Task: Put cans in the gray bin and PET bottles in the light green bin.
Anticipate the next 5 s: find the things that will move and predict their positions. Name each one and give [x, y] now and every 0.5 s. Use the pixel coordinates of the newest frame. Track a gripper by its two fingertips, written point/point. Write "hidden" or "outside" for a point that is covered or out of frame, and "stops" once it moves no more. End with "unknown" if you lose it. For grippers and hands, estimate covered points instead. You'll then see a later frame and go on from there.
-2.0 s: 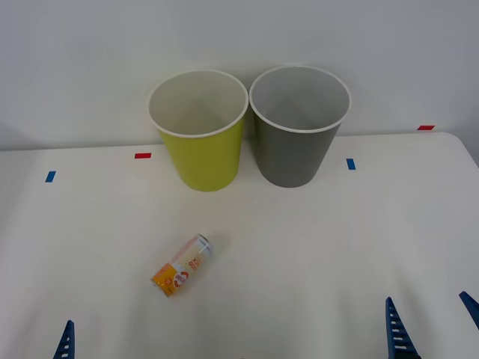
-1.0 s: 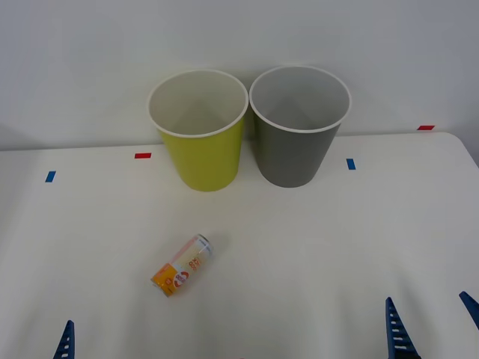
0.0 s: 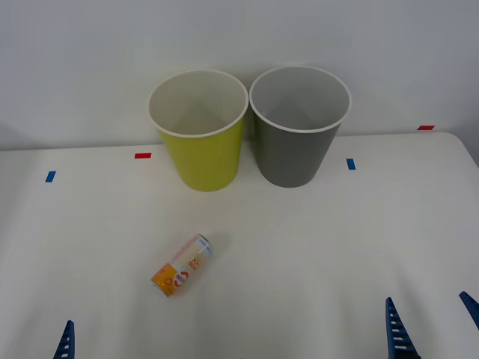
robot's left gripper: [67, 325]/outside [67, 325]/outside [67, 325]/outside [72, 337]/[5, 339] [84, 321]/[24, 311] [114, 304]/[62, 284] [121, 291]/[73, 268] [143, 279]/[99, 252] [162, 272]/[119, 242] [181, 270]/[144, 236] [194, 272]/[157, 237]

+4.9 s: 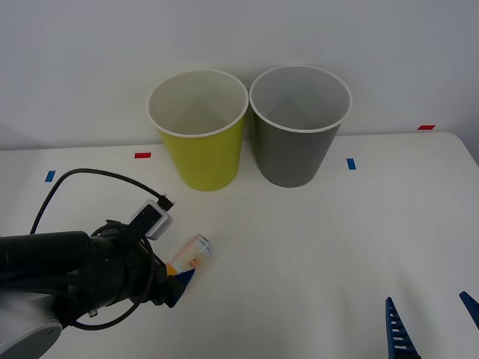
robot's left gripper: [191, 272]/[155, 236] [204, 271]/[170, 233] [211, 277]/[175, 242] [212, 271]/[177, 238] [214, 271]/[179, 239] [213, 273]/[179, 244] [212, 271]/[176, 244] [210, 271]/[174, 246] [213, 271]/[177, 246] [208, 265]/[185, 249] [197, 255]/[196, 255]

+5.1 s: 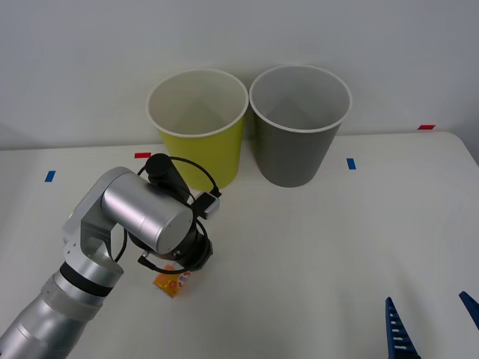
orange and white drink can: [184, 266] [182, 253] [175, 230] [157, 190] [136, 137] [140, 90] [162, 45] [214, 18] [261, 12] [288, 16] [305, 21]
robot's left gripper: [197, 254]/[196, 254] [198, 239]/[197, 238] [198, 213]/[197, 212] [174, 171]/[173, 170] [150, 101]/[149, 101] [153, 65]/[152, 64] outside outside outside outside outside

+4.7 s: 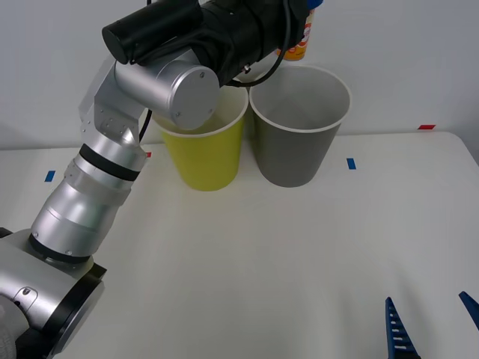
orange and white drink can: [301, 18] [308, 25] [315, 31] [317, 35] [313, 80] [308, 124] hidden hidden hidden hidden hidden
robot's left gripper: outside [334, 5]/[333, 5] [333, 13]/[332, 12] [330, 14]/[329, 13] [346, 18]/[316, 8] [360, 17]/outside [350, 14]/outside [360, 7]/outside [374, 22]/outside [305, 9]/outside [236, 36]/[180, 13]

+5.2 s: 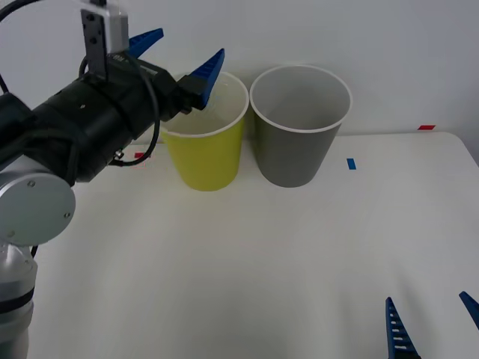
robot's left gripper: [211, 61]/[155, 43] [168, 109]/[112, 95] [157, 129]/[100, 114] [152, 147]/[92, 133] [143, 197]/[87, 189] [143, 226]/[85, 214] [128, 262]/[68, 252] [113, 285]/[49, 280] [104, 305]/[37, 301] stops

